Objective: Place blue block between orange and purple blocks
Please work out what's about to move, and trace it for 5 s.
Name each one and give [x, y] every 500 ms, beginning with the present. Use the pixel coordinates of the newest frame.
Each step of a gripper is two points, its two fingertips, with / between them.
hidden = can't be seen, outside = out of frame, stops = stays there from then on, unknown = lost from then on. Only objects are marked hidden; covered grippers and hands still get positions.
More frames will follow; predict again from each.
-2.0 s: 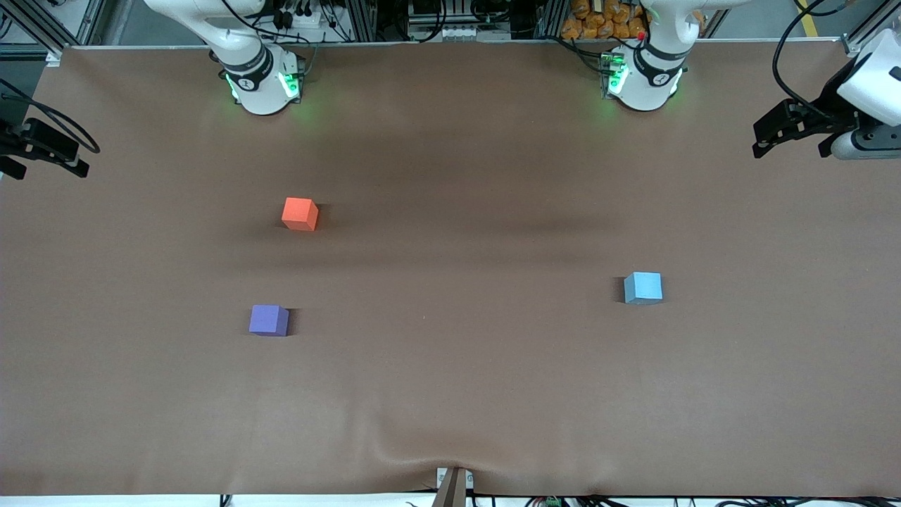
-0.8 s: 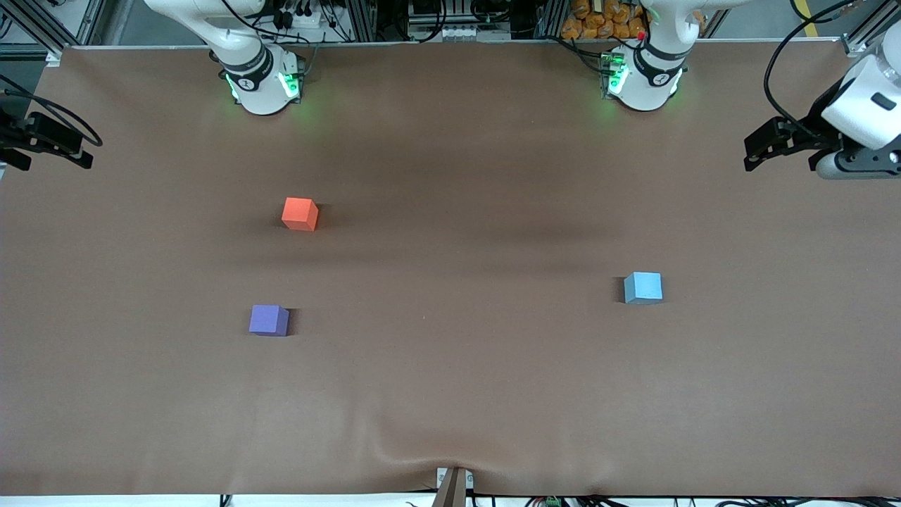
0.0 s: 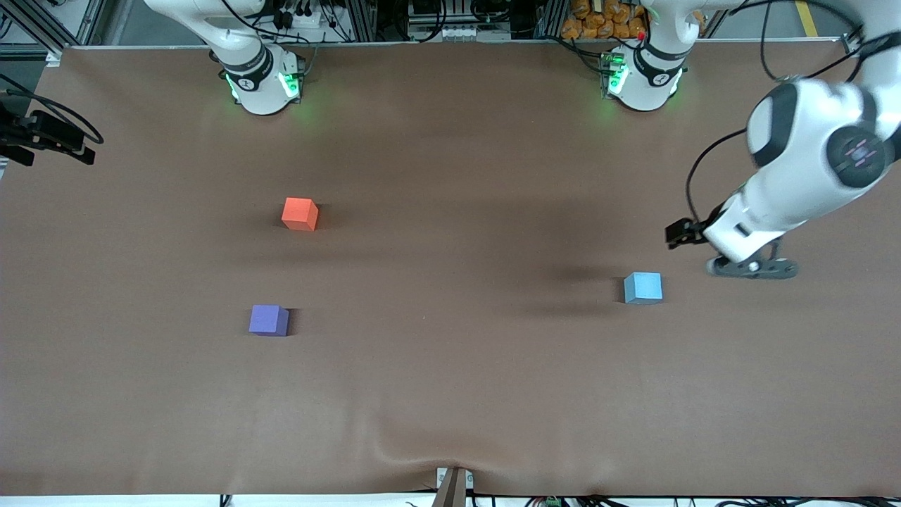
blue block: [643, 287] [643, 287] [643, 287] [640, 288] [636, 290] [580, 286] [508, 274] [458, 256] [426, 245] stops
robot's left gripper: [672, 245]/[718, 247] [654, 266]/[696, 268] [639, 281]/[678, 284] [634, 285]/[672, 288] [630, 288]/[658, 290] [572, 287]/[596, 288] [475, 271]/[500, 270] [426, 257]/[451, 258] [414, 242]/[437, 244] [414, 252]/[453, 253] [620, 266]/[672, 253]
robot's right gripper: [35, 160]/[92, 159] [37, 160]/[94, 159] [36, 161]/[92, 160] [38, 161]/[93, 160] [39, 161]/[94, 160] [40, 162]/[95, 161] [48, 183]/[102, 182] [80, 215]/[132, 212] [99, 221]/[151, 217] [142, 233]/[191, 227] [260, 241]/[305, 238]

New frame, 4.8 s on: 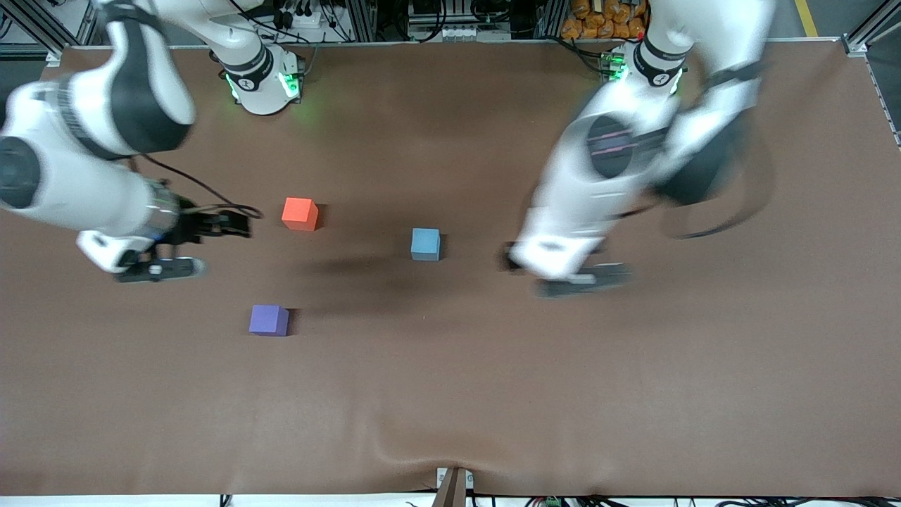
blue block: [425, 244] [425, 244] [425, 244] [425, 244] [425, 244] [425, 244] [403, 245] [327, 249] [247, 243] [245, 242] [263, 253]
robot's left gripper: [520, 269]/[569, 259] [699, 256]/[752, 243] [747, 210]/[805, 201] [765, 205]/[822, 195] [780, 207]/[836, 196] [791, 210]/[846, 197] [794, 210]/[850, 197] [792, 211]/[848, 199] [784, 211]/[840, 200] [780, 210]/[835, 200] [771, 210]/[826, 200]
robot's right gripper: [202, 238]/[248, 233] [346, 237]/[389, 236] [409, 235]/[447, 234] [404, 238]/[441, 238] [407, 245]/[442, 244] [415, 246]/[437, 247] [400, 248]/[426, 249] [324, 238]/[352, 242] [215, 239]/[243, 246] [234, 237]/[260, 240] [252, 251]/[276, 252]

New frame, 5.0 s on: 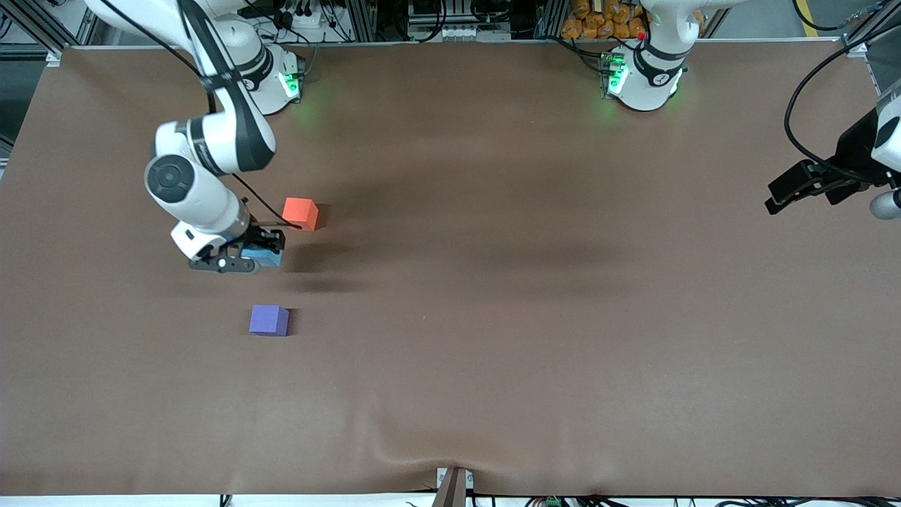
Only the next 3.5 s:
blue block: [262, 252] [270, 258] [279, 263] stops
robot's left gripper: [772, 210]/[827, 200] [758, 207]/[813, 199] [755, 207]/[811, 199] [754, 207]/[810, 199] stops
robot's right gripper: [250, 248]/[275, 249] [260, 260]/[284, 261] [266, 262]/[289, 264] [269, 266]/[292, 269] [262, 266]/[298, 269] [255, 270]/[292, 273] [167, 250]/[211, 253] [82, 207]/[132, 209]

